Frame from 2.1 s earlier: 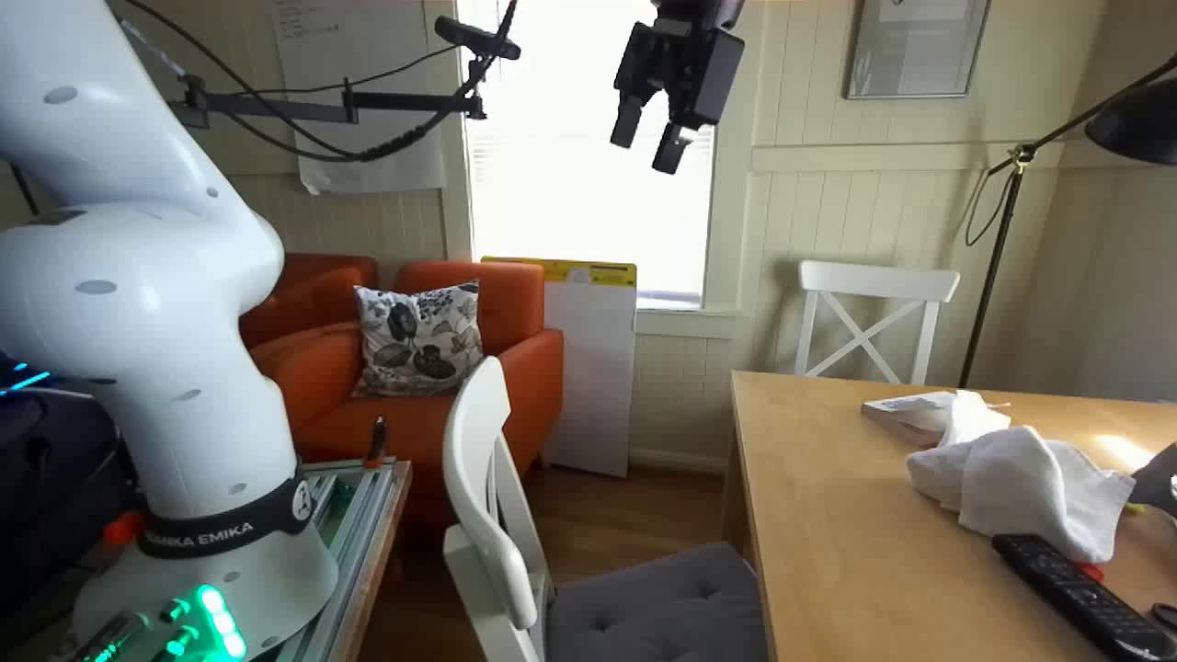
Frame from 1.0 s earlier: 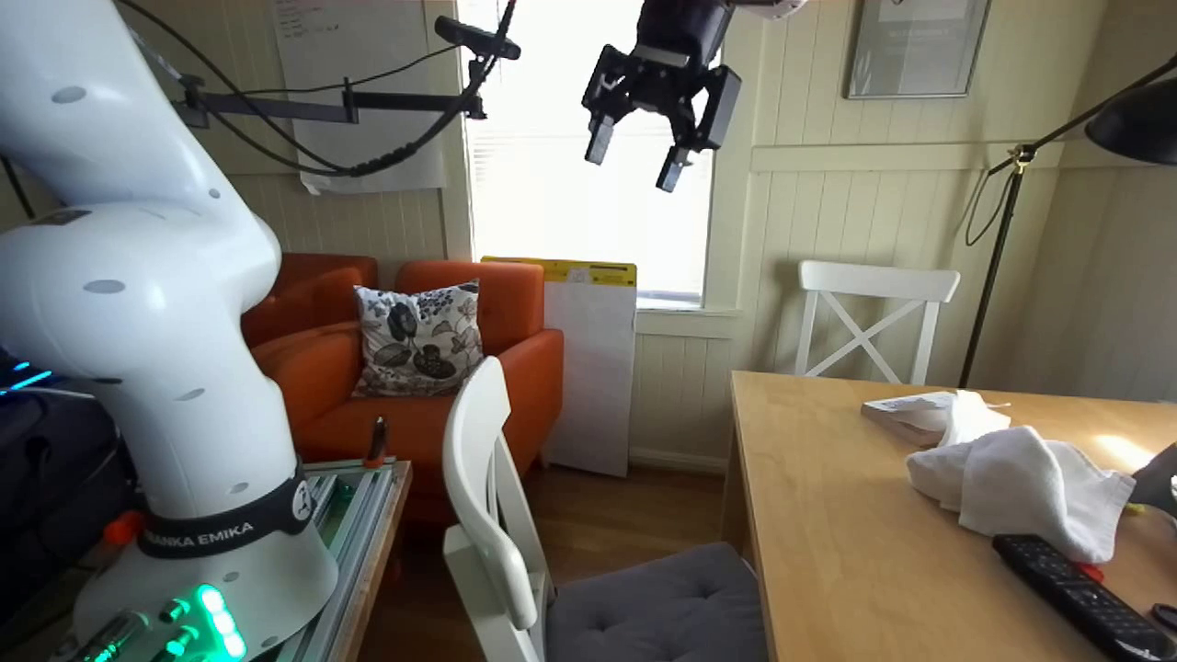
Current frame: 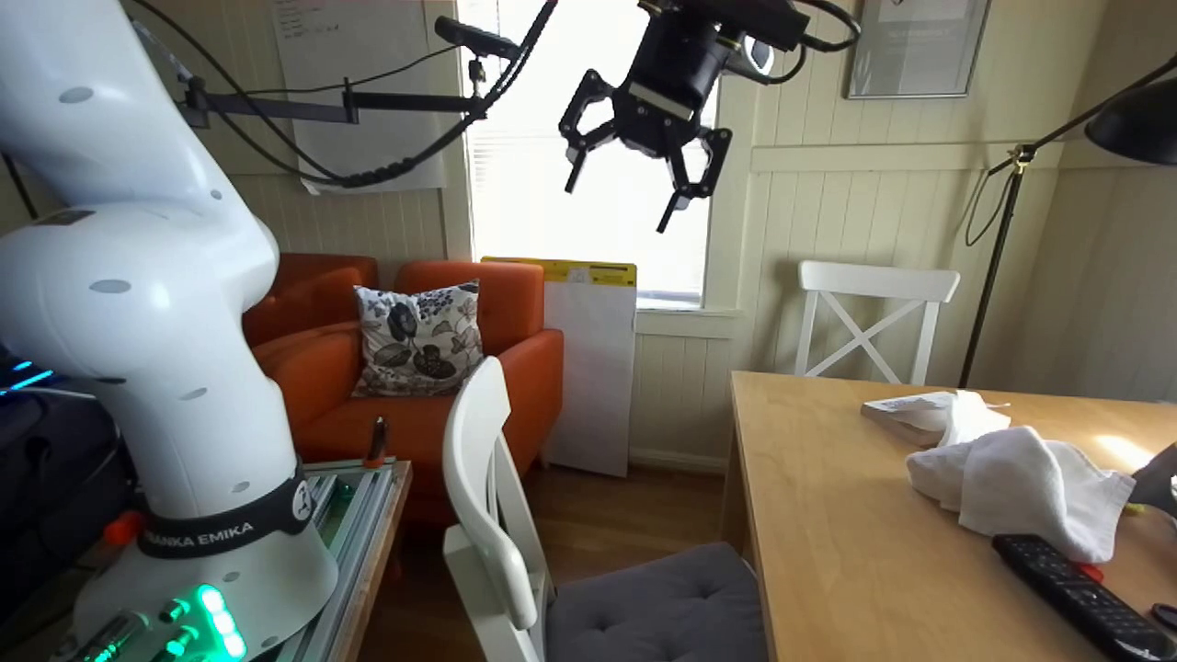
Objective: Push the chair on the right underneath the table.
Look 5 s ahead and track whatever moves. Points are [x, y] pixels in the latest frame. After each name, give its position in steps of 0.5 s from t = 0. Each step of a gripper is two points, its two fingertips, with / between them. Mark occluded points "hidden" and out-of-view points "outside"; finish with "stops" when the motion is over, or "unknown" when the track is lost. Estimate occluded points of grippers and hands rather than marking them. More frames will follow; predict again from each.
gripper: [658, 231]/[574, 195] [657, 239]/[573, 205] [588, 282]/[500, 256] [532, 318]/[439, 299] [526, 324]/[435, 306] [521, 365]/[436, 359] [559, 362]/[478, 363] [541, 392]/[466, 390] [529, 418]/[457, 414] [525, 428]/[455, 422] [540, 455]/[472, 451]

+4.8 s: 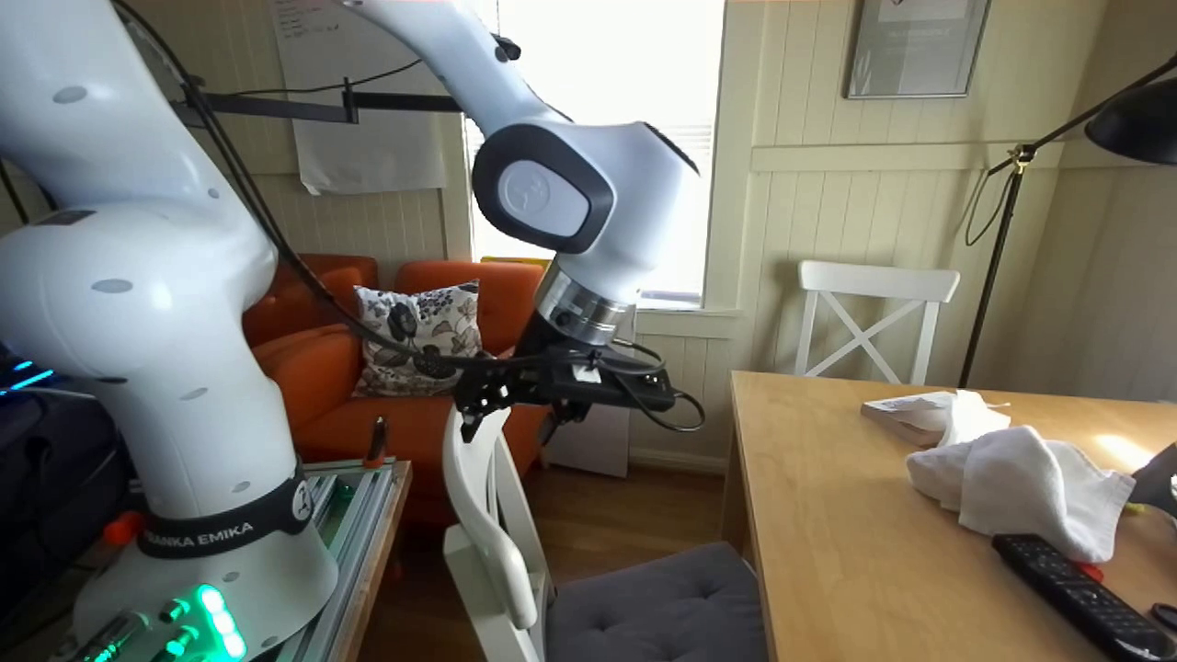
white chair with grey cushion: [581, 563] [581, 563] [581, 563] [581, 563] [581, 563] [582, 563] [582, 563] [583, 563] [585, 563] [591, 562] [612, 557]
gripper: [538, 443]/[469, 438] [543, 461]/[475, 455] [532, 453]/[463, 438] [514, 439]/[444, 419] [533, 445]/[463, 431] [512, 463]/[444, 446] [501, 485]/[436, 468] [483, 489]/[431, 475] [483, 481]/[437, 471] [486, 480]/[441, 470] [514, 465]/[473, 457]

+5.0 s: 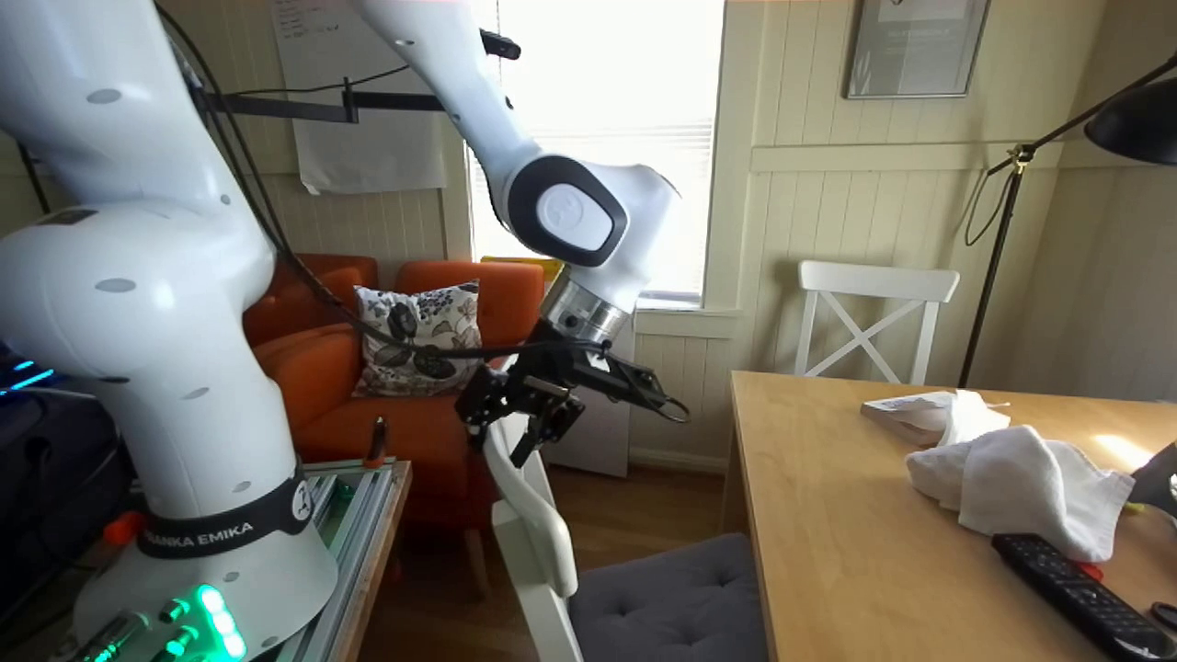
white chair with grey cushion: [612, 557] [651, 553] [682, 550] [700, 547] [709, 546] stops
gripper: [514, 465]/[473, 457] [561, 444]/[525, 440] [605, 429]/[571, 425] [639, 427]/[605, 424] [660, 418]/[618, 420] [665, 392]/[619, 399] [658, 350]/[605, 357] [635, 358]/[579, 362] [635, 358]/[579, 362] [627, 358]/[569, 359] [629, 350]/[570, 356]

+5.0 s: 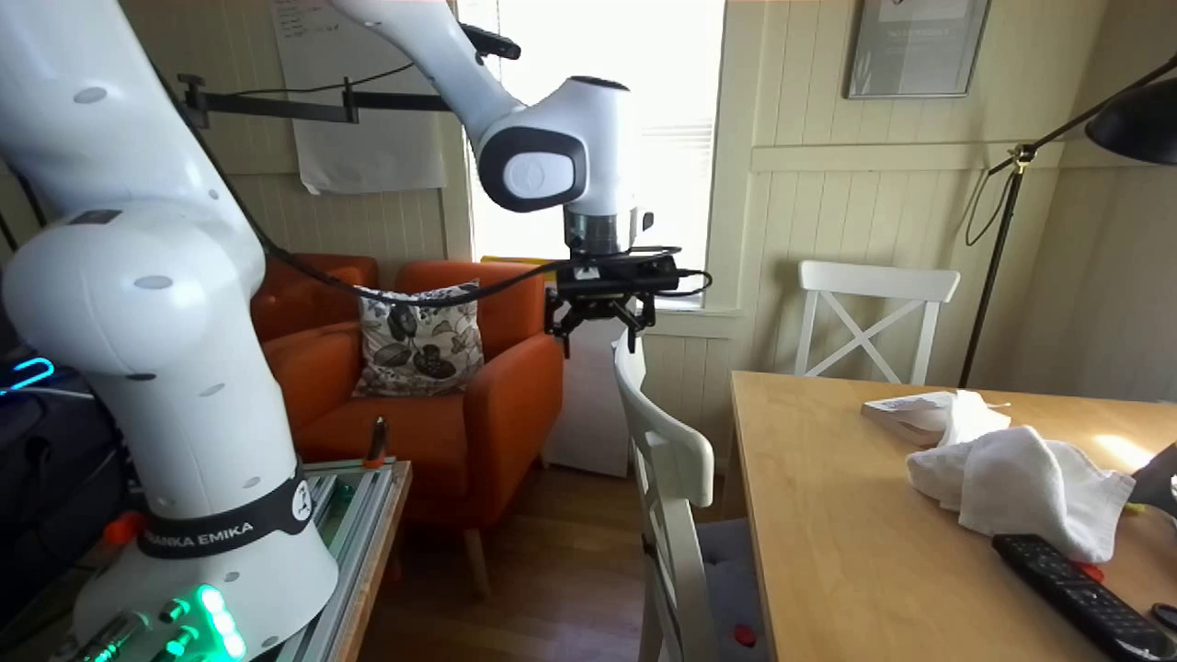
white chair with grey cushion: [710, 546] [710, 546] [710, 546] [710, 546] [710, 546] [710, 546] [710, 546] [711, 542] [716, 535] [725, 528] [738, 525]
gripper: [629, 350]/[570, 356] [633, 350]/[575, 362] [627, 355]/[571, 368] [636, 358]/[585, 376] [629, 365]/[605, 374] [628, 366]/[613, 371] [629, 366]/[614, 371] [633, 367]/[618, 370] [646, 356]/[632, 358] [664, 346]/[651, 348] [685, 344]/[672, 346]

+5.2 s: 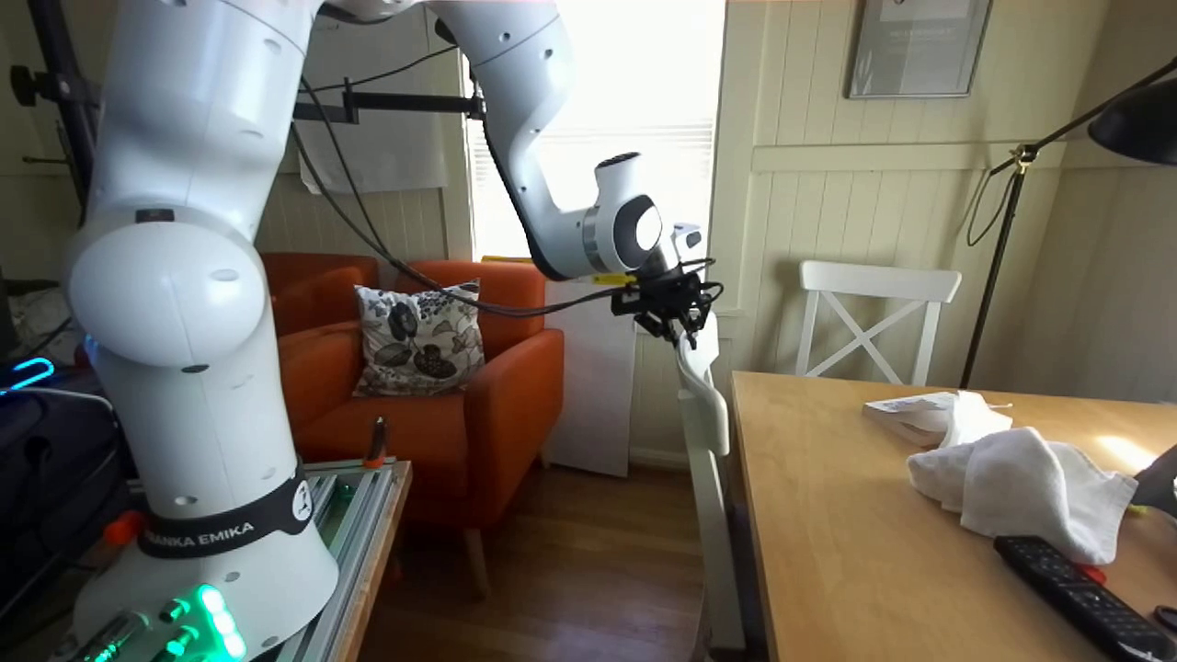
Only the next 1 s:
gripper: [692, 345]/[679, 347] [704, 339]/[679, 343] [692, 262]/[645, 271]

